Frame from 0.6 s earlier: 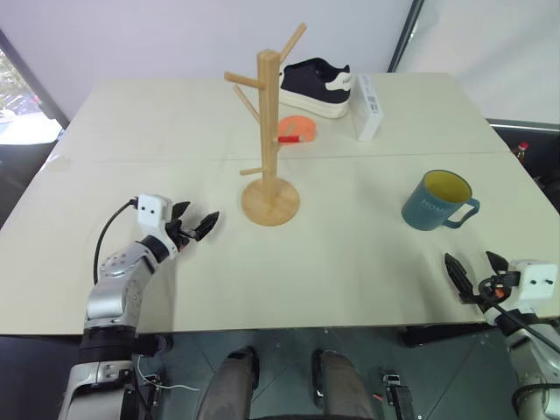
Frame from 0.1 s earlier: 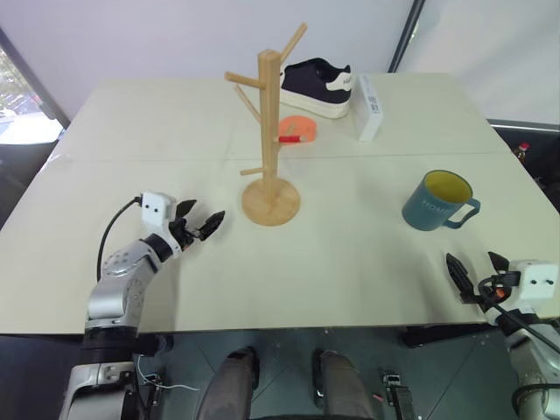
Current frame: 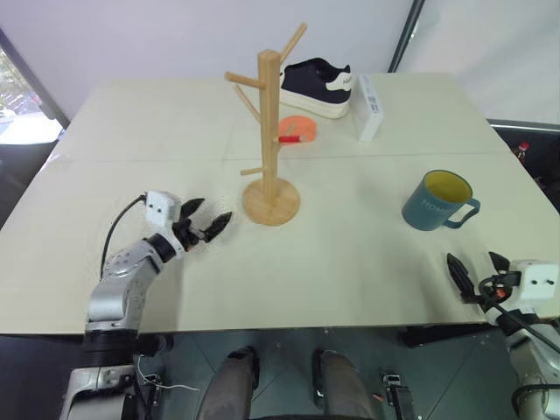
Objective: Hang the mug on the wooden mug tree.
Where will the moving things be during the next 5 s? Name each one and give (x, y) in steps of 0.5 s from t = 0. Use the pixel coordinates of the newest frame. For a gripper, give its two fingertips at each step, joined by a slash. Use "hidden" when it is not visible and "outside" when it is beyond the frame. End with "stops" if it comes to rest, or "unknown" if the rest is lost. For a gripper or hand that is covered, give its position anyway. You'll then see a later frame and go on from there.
teal mug with yellow interior: (438, 200) (437, 200) (435, 199) (431, 197) (396, 208) (317, 175) (296, 168) (283, 168) (276, 171) (268, 170) (261, 171)
left gripper: (233, 212)/(206, 199) (280, 238)/(258, 212) (327, 265)/(310, 226) (335, 267)/(318, 226) (305, 243)/(287, 207) (242, 204)/(218, 173) (237, 204)/(212, 174) (237, 203)/(212, 173) (237, 201)/(210, 172) (226, 196)/(198, 173) (213, 196)/(184, 179)
right gripper: (448, 253)/(489, 252) (446, 236)/(477, 235) (444, 219)/(465, 218) (445, 209)/(455, 207) (414, 198)/(421, 192) (326, 145)/(329, 139) (301, 139)/(304, 132) (286, 139)/(289, 132) (287, 145)/(292, 136) (328, 158)/(343, 136) (346, 172)/(367, 151)

